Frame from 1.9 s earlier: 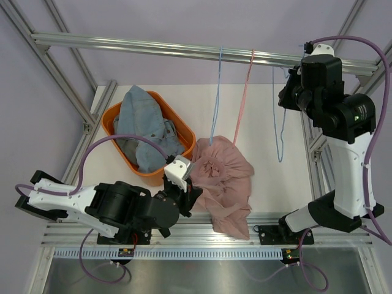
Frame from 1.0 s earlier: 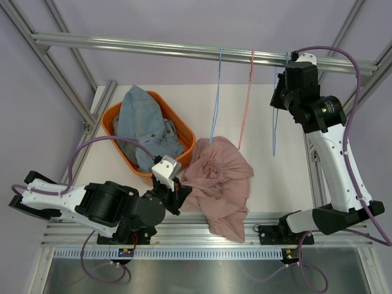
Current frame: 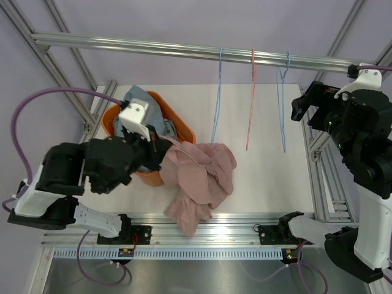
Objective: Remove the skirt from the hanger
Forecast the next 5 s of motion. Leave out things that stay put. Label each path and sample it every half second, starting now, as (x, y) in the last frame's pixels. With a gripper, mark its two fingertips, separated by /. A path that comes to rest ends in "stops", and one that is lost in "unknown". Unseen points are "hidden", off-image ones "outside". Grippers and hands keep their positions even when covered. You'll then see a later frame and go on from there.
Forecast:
pink ruffled skirt: (197, 180) (142, 178) (149, 151) (147, 108) (125, 81) (116, 92) (134, 93) (143, 111) (147, 125) (144, 127) (135, 130)
blue wire hanger: (282, 101) (272, 100) (280, 101) (282, 101) (278, 101) (277, 101) (273, 101) (277, 101) stops
robot's left gripper: (170, 141)/(170, 141) (139, 95)/(139, 95) (131, 54)/(131, 54) outside outside outside outside (123, 58)/(123, 58) (128, 104)/(128, 104) (105, 117)/(105, 117) (76, 118)/(76, 118)
robot's right gripper: (294, 101)/(324, 108) (294, 103)/(324, 109) (283, 113)/(310, 117) (280, 116)/(306, 118) (275, 115)/(301, 116) (276, 113)/(302, 114) (280, 114)/(306, 116) (279, 117)/(306, 118) (278, 120)/(304, 121) stops

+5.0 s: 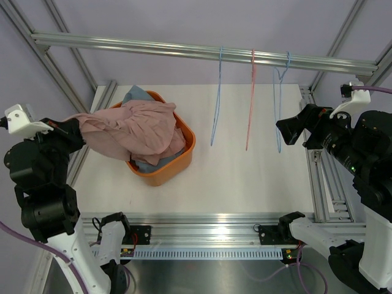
pink ruffled skirt: (135, 130) (136, 134) (139, 135) (144, 137) (147, 140) (149, 140) (150, 139) (149, 138) stops
robot's left gripper: (75, 118)/(75, 118) (76, 117)/(76, 117) (120, 98)/(120, 98) (145, 93)/(145, 93) (144, 123)/(144, 123) (152, 140)/(152, 140) (142, 139)/(142, 139) (138, 131)/(157, 125) (137, 121)/(157, 115) (175, 151)/(180, 153) (177, 188)/(167, 197)
robot's right gripper: (279, 121)/(304, 122) (278, 121)/(304, 122) (280, 123)/(306, 123) (279, 124)/(304, 124) (277, 125)/(303, 126) (277, 127)/(302, 127) (270, 130)/(295, 131) (268, 132)/(292, 134) (261, 148)/(282, 151) (248, 172)/(262, 176) (241, 180)/(250, 184)

